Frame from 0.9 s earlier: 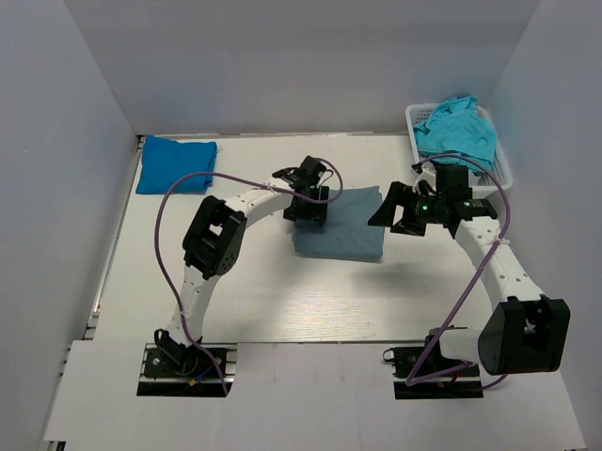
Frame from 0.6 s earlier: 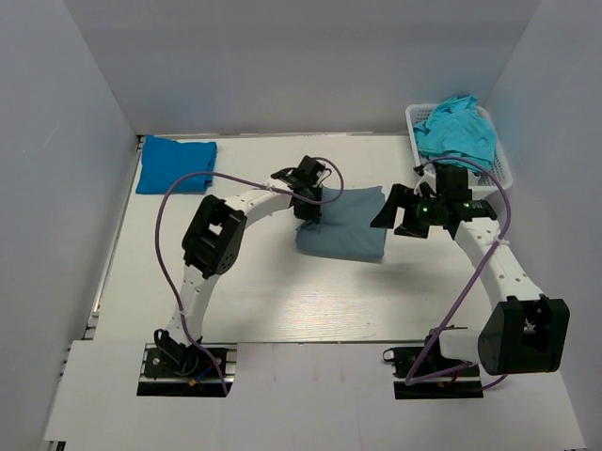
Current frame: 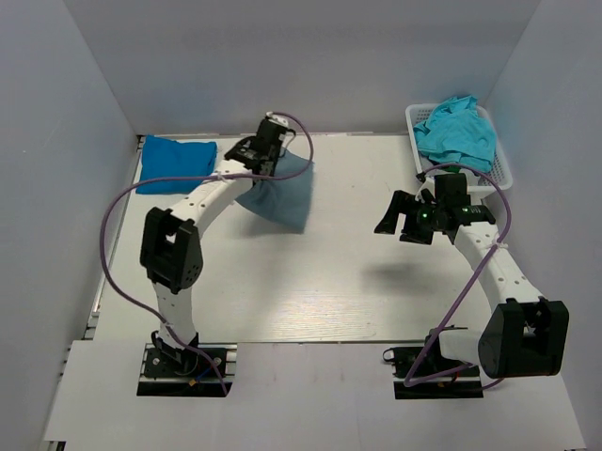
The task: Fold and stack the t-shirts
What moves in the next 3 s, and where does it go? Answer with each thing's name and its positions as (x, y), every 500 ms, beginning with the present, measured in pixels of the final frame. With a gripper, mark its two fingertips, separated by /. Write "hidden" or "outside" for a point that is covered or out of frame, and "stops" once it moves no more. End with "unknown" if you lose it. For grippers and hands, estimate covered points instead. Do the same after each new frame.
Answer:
folded grey-blue t-shirt: (277, 190) (230, 168) (196, 149) (188, 151) (181, 161) (170, 165) (170, 165)
robot's left gripper: (257, 168)/(259, 169) (216, 142)/(218, 143) (183, 122)/(186, 123) (164, 124)/(167, 125) (129, 141)/(160, 144) (139, 126)/(171, 123) (221, 173)/(254, 171)
robot's right gripper: (376, 229)/(400, 237) (376, 230)/(400, 238) (372, 222)/(395, 231) (367, 216)/(388, 226) (366, 209)/(386, 221) (366, 207)/(387, 218) (375, 227)/(398, 234)

